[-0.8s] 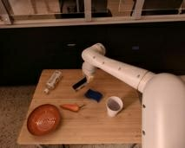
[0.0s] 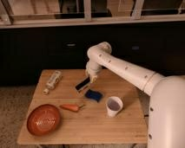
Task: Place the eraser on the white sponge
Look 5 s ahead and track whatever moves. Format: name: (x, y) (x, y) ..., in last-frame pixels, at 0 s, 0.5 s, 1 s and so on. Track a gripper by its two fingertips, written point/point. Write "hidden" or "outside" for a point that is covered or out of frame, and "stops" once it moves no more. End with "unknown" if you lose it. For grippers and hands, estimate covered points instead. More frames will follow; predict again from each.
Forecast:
black and white eraser: (83, 85) (83, 86) (84, 87) (84, 88) (84, 88) (84, 88) stops
robot's right gripper: (89, 81)/(88, 80) (89, 82)/(88, 81) (89, 83)/(88, 82) (89, 84)/(88, 83) (89, 85)/(89, 84) (89, 85)/(88, 84) (90, 85)/(89, 85) stops

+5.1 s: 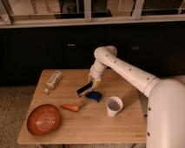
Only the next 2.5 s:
robot's right gripper: (91, 86)/(90, 85) (92, 88)/(89, 85) (93, 90)/(89, 84) (93, 90)/(89, 85) (93, 91)/(90, 85) (94, 92)/(90, 85)

